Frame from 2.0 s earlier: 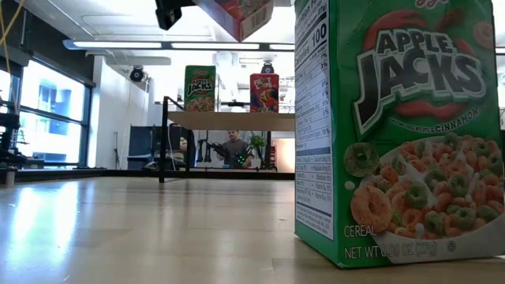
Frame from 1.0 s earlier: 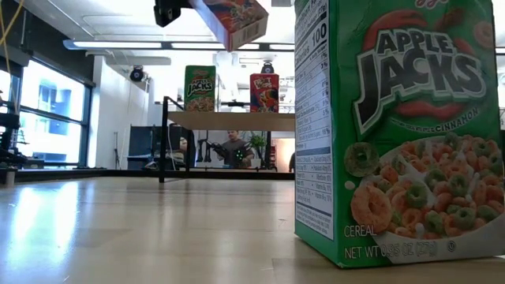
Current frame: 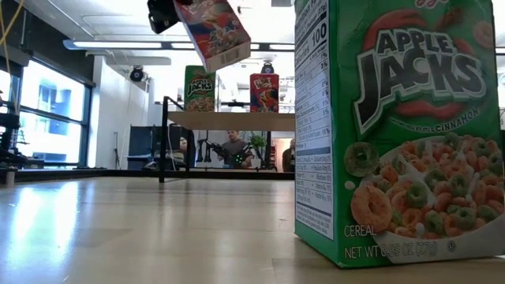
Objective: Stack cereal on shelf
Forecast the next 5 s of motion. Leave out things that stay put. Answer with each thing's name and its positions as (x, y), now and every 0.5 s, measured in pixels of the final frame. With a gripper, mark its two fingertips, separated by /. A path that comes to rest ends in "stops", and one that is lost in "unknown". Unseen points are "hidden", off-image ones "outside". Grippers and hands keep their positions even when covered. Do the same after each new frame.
red Froot Loops cereal box: (211, 28) (206, 35) (201, 40) (198, 43) (199, 44) (206, 41) (213, 36) (215, 35) (214, 36) (224, 45) (243, 50)
robot's left gripper: (192, 22)/(191, 6) (189, 28)/(187, 13) (182, 33)/(180, 18) (182, 32)/(179, 17) (184, 35)/(181, 22) (191, 30)/(188, 18) (195, 27)/(192, 14) (197, 25)/(195, 12) (199, 26)/(196, 9) (206, 22)/outside (205, 19)/outside
robot's right gripper: outside outside outside/(216, 8) (200, 3)/(206, 23) (201, 5)/(208, 25) (203, 9)/(210, 28) (205, 11)/(211, 29) (206, 12)/(210, 26) (206, 13)/(210, 26) (211, 19)/(216, 32) (228, 38)/(232, 48)

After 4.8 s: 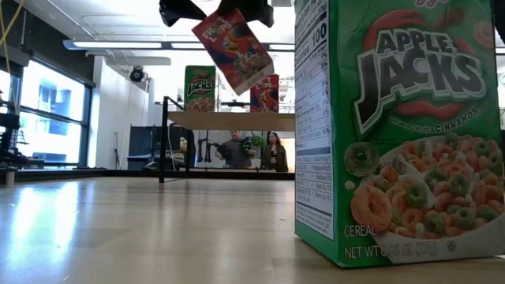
red Froot Loops cereal box: (233, 52) (257, 46) (284, 14) (294, 2) (282, 21) (270, 39) (260, 59) (260, 69) (260, 72) (256, 82) (260, 84)
robot's left gripper: (205, 18)/outside (205, 19)/outside (209, 14)/outside (214, 11)/outside (214, 13)/outside (214, 20)/outside (212, 26)/(216, 8) stops
robot's right gripper: (220, 32)/(225, 43) (244, 31)/(247, 40) (277, 3)/(278, 12) outside outside/(289, 2) (273, 22)/(270, 30) (262, 46)/(261, 53) (260, 54)/(261, 59) (255, 57)/(261, 61) (251, 67)/(259, 70) (253, 71)/(261, 75)

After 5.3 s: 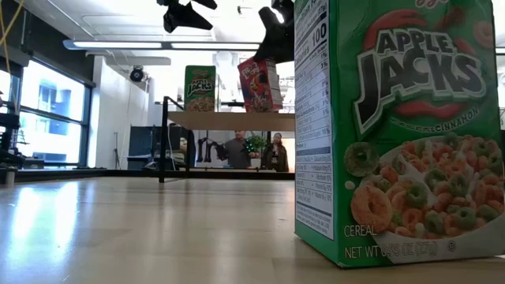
robot's right gripper: (253, 72)/(261, 75) (253, 73)/(263, 78) (255, 70)/(267, 75) (262, 50)/(273, 57) (269, 8)/(278, 16) (270, 9)/(278, 18) (263, 34)/(273, 44) (257, 54)/(267, 62) (257, 66)/(267, 73) (257, 74)/(267, 79) (258, 74)/(263, 77)

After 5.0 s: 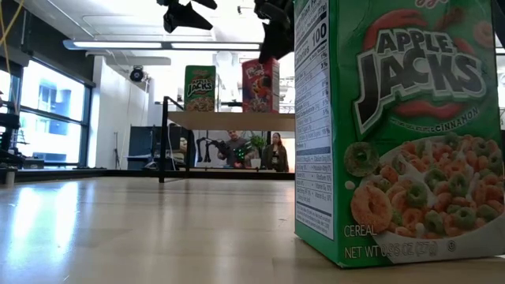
robot's right gripper: (258, 74)/(263, 77) (263, 78)/(264, 79) (267, 71)/(267, 72) (266, 72)/(265, 73) (261, 76)/(261, 77) (264, 80)/(265, 81) (263, 79)/(263, 80) (262, 78)/(263, 79) (266, 56)/(266, 59) (282, 28)/(282, 39) outside/(295, 13)

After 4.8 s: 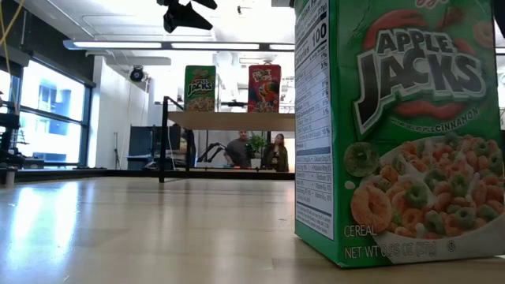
robot's right gripper: (291, 9)/(290, 25) outside/(318, 8) outside/(413, 19) outside outside outside outside outside (442, 70)/(434, 87) (354, 60)/(355, 71) (328, 61)/(327, 67)

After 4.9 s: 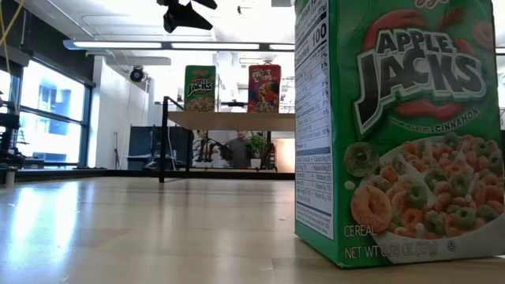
robot's right gripper: (331, 58)/(330, 65) (327, 72)/(324, 75) (323, 83)/(320, 85) (321, 84)/(318, 85) (321, 83)/(318, 85) (321, 84)/(317, 85) (321, 75)/(318, 76) (320, 52)/(318, 56) (344, 19)/(344, 27) (367, 17)/(368, 28) (369, 24)/(369, 38)

